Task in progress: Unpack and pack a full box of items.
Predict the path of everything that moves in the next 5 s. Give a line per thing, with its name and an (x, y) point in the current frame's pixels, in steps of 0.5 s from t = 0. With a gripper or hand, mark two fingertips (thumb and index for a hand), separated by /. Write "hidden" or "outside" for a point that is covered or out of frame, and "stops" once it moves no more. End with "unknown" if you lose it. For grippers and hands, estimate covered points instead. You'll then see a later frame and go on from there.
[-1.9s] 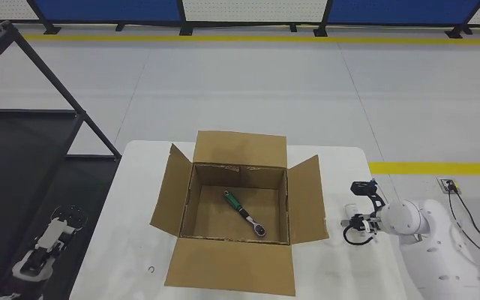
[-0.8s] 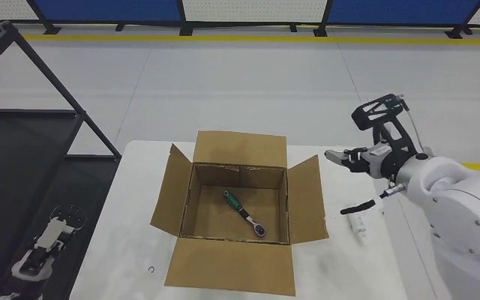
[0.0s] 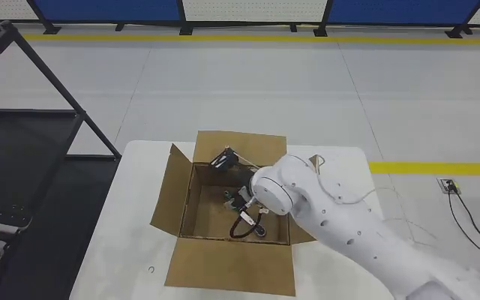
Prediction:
green-handled ratchet wrench: (245, 214) (245, 214) (245, 214) (245, 214) (243, 212) (234, 199) (262, 187) (319, 182) (338, 208) (333, 231) (332, 233)
robot's left gripper: (19, 208)/outside (37, 211)/(14, 220) (52, 224)/(35, 237) (53, 226)/(37, 242) (48, 228)/(30, 245) (51, 228)/(33, 246) (67, 225)/(51, 244) (87, 223)/(76, 243) (97, 220)/(88, 241) stops
robot's right gripper: (225, 209)/(257, 176) (222, 217)/(252, 183) (224, 226)/(246, 195) (234, 224)/(249, 206) (239, 220)/(247, 211) (233, 202)/(234, 201) (227, 185)/(228, 184) (305, 172)/(306, 171) (340, 210)/(341, 210) (330, 232)/(331, 232) (329, 234)/(332, 235)

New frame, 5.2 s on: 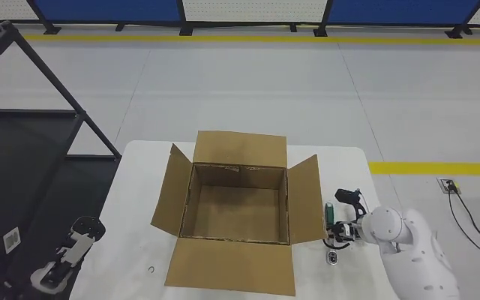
human hand: outside outside outside outside outside outside outside outside (317, 9)/(318, 19) (292, 14)/(296, 29) (261, 21)/(270, 40)
robot's right gripper: (325, 231)/(337, 234) (333, 208)/(359, 212) (307, 192)/(330, 178) (302, 185)/(302, 185) (299, 197)/(299, 197) (291, 198)/(291, 198) (284, 197)/(284, 197) (300, 194)/(306, 192) (334, 222)/(353, 221) (325, 237)/(367, 237) (318, 235)/(357, 235)

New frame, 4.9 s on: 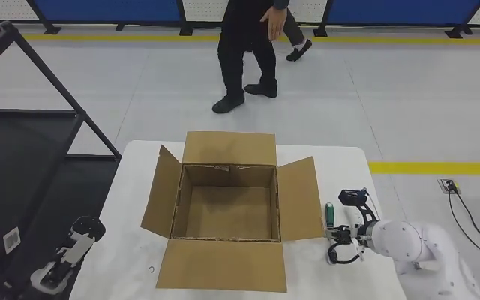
green-handled ratchet wrench: (331, 233) (331, 233) (331, 233) (331, 231) (350, 205) (338, 185) (283, 187) (227, 189) (228, 198) (232, 208) (233, 212)
robot's left gripper: (95, 219)/(88, 239) (95, 219)/(88, 239) (95, 219)/(88, 239) (95, 219)/(88, 239) (95, 219)/(88, 239) (93, 218)/(85, 237) (30, 224)/(11, 237) stops
robot's right gripper: (319, 234)/(359, 234) (319, 238)/(344, 237) (320, 236)/(340, 236) (323, 236)/(336, 236) (341, 214)/(343, 214) (337, 171)/(339, 171) (234, 193)/(235, 191) (232, 197)/(233, 196) (231, 201)/(232, 200) (235, 214)/(238, 209) (220, 205)/(233, 189)

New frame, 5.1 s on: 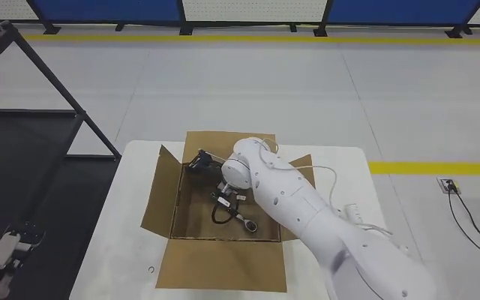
white plastic bottle: (356, 223) (356, 223) hidden (356, 223) (357, 222) (335, 206) (276, 170) (222, 195) (215, 211) (217, 217) (217, 217)
robot's left gripper: (30, 224)/(11, 237) (30, 224)/(11, 237) (30, 224)/(11, 237) (30, 224)/(11, 237) (30, 224)/(11, 237) (30, 224)/(11, 237) (30, 224)/(11, 237) (30, 224)/(11, 237) (30, 224)/(11, 237) (30, 224)/(11, 237) (56, 225)/(49, 240)
robot's right gripper: (215, 200)/(228, 184) (214, 212)/(240, 180) (329, 203)/(386, 192) (341, 227)/(384, 227) (343, 224)/(376, 227) (351, 205)/(360, 205) (290, 164)/(301, 158) (215, 202)/(221, 193) (211, 220)/(218, 211) (194, 219)/(221, 186) (183, 231)/(211, 180)

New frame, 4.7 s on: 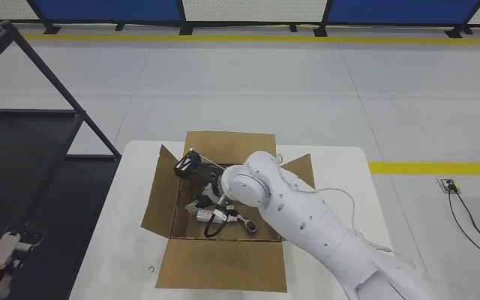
robot's left gripper: (30, 224)/(11, 237) (85, 229)/(83, 251) (90, 218)/(83, 236) (149, 212)/(158, 232) (175, 218)/(187, 237) (198, 215)/(211, 231) (202, 216)/(216, 226) (202, 216)/(215, 225) (200, 216)/(214, 223) (189, 200)/(196, 221) (176, 201)/(180, 230)
robot's right gripper: (187, 213)/(214, 177) (182, 241)/(209, 182) (189, 212)/(222, 168) (290, 174)/(317, 163) (290, 188)/(311, 184) (242, 195)/(264, 183) (228, 194)/(252, 186) (227, 198)/(253, 189) (223, 198)/(249, 186) (239, 179)/(265, 168) (243, 169)/(267, 164)

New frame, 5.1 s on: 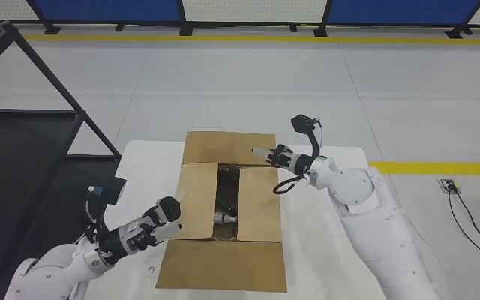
robot's left gripper: (176, 202)/(179, 228) (157, 240)/(144, 261) (163, 272)/(148, 284) (162, 274)/(150, 282) (180, 270)/(159, 281) (183, 238)/(160, 253) (198, 223)/(189, 236) (204, 212)/(208, 227) (205, 202)/(217, 214) (206, 196)/(218, 206) (146, 187)/(144, 186)
robot's right gripper: (251, 152)/(276, 152) (265, 136)/(286, 147) (260, 138)/(272, 150) (263, 134)/(273, 145) (261, 132)/(270, 140) (253, 139)/(261, 143) (247, 146)/(258, 154) (249, 139)/(255, 167) (250, 141)/(255, 174) (247, 159)/(254, 194) (248, 177)/(254, 199)

